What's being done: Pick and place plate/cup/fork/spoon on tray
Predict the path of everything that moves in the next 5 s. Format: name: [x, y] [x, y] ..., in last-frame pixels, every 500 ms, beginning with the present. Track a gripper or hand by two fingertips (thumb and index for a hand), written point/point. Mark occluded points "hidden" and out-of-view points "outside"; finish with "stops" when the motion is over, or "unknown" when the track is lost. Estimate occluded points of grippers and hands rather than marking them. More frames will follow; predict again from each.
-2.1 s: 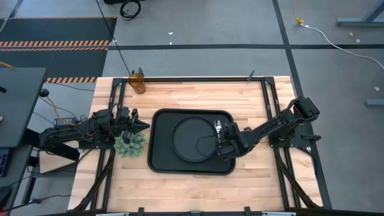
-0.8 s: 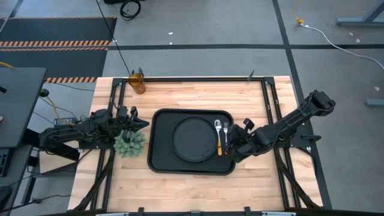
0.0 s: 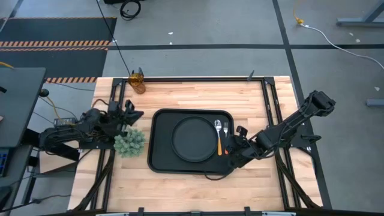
amber plastic cup: [137, 83] [137, 83] [137, 83] [138, 83] [138, 83] [140, 82] [139, 82] [139, 84] [145, 85] [155, 100] [162, 110]
robot's left gripper: [143, 113]/[143, 113] [134, 108]/[134, 108] [143, 105]/[143, 105] [131, 84]/[132, 84] [142, 81]/[146, 82] [144, 73]/[152, 76] [139, 79]/[146, 81] [141, 88]/[147, 90] [150, 93]/[150, 94] [161, 104]/[161, 105] [165, 129]/[166, 129]
robot's right gripper: [224, 147]/[224, 145] [231, 141]/[231, 140] [233, 126]/[234, 124] [232, 115]/[233, 114] [232, 115]/[232, 113] [233, 121]/[234, 120] [234, 121]/[234, 120] [234, 121]/[234, 120] [234, 123]/[234, 122] [231, 124]/[232, 123] [229, 127]/[230, 126]

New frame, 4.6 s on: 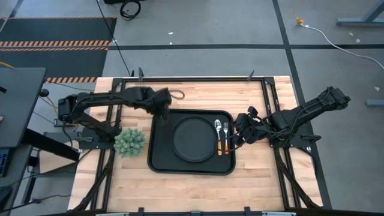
amber plastic cup: [157, 103] [163, 112] [165, 114] [165, 114] stops
robot's left gripper: [162, 112]/[163, 112] [165, 127]/[166, 128] [164, 123]/[164, 124] [162, 118]/[164, 124] [173, 107]/[175, 113] [173, 106]/[175, 112] [176, 106]/[178, 112] [184, 111]/[185, 117] [191, 120]/[192, 127] [189, 119]/[190, 127] [157, 102]/[160, 108]
robot's right gripper: [230, 124]/[231, 123] [229, 127]/[230, 126] [229, 128]/[230, 127] [229, 127]/[230, 126] [233, 129]/[233, 129] [232, 129]/[232, 129] [230, 131]/[230, 131] [225, 130]/[225, 130] [222, 130]/[222, 130] stops

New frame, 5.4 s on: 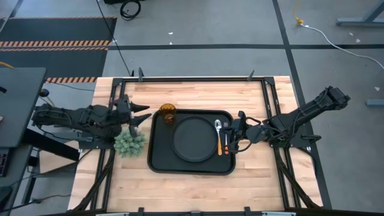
robot's left gripper: [148, 107]/[150, 113] [145, 102]/[146, 108] [144, 100]/[146, 106] [146, 107]/[147, 113] [146, 112]/[147, 119] [152, 117]/[152, 124] [157, 104]/[158, 110] [156, 102]/[158, 108] [162, 104]/[164, 110] [166, 111]/[167, 113] [158, 110]/[158, 110]
robot's right gripper: [219, 130]/[220, 130] [218, 130]/[218, 129] [215, 126]/[215, 126] [228, 115]/[228, 115] [235, 117]/[235, 117] [238, 115]/[238, 115] [243, 114]/[243, 114] [251, 110]/[251, 110] [250, 111]/[250, 110] [249, 112]/[249, 112] [249, 114]/[249, 114]

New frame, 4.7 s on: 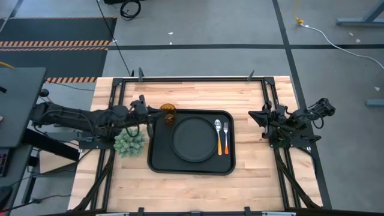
robot's left gripper: [166, 111]/[166, 111] [152, 109]/[152, 109] [152, 115]/[152, 115] [154, 123]/[154, 123] [148, 122]/[148, 122] [148, 123]/[148, 123] [148, 123]/[148, 123] [148, 121]/[148, 121] stops
robot's right gripper: [249, 112]/[249, 112] [249, 114]/[249, 114] [247, 113]/[247, 113] [244, 117]/[244, 117] [243, 117]/[243, 117] [243, 117]/[243, 116] [244, 111]/[245, 111] [241, 121]/[242, 121] [240, 123]/[240, 122] [239, 124]/[239, 124] [239, 117]/[239, 117]

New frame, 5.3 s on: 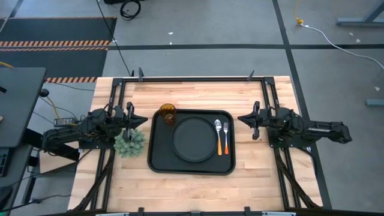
robot's left gripper: [147, 119]/[147, 119] [147, 119]/[147, 120] [146, 117]/[146, 118] [147, 117]/[147, 118] [147, 129]/[147, 130] [143, 137]/[143, 137] [141, 140]/[141, 140] [140, 140]/[140, 140] [139, 140]/[139, 140] [147, 122]/[147, 123] [147, 122]/[147, 123]

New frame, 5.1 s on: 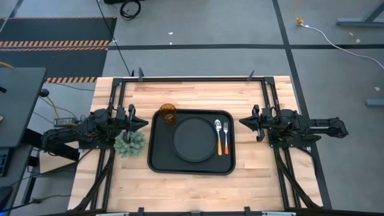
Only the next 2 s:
human hand: outside outside outside [4, 172]/[15, 173] [1, 186]/[10, 186]

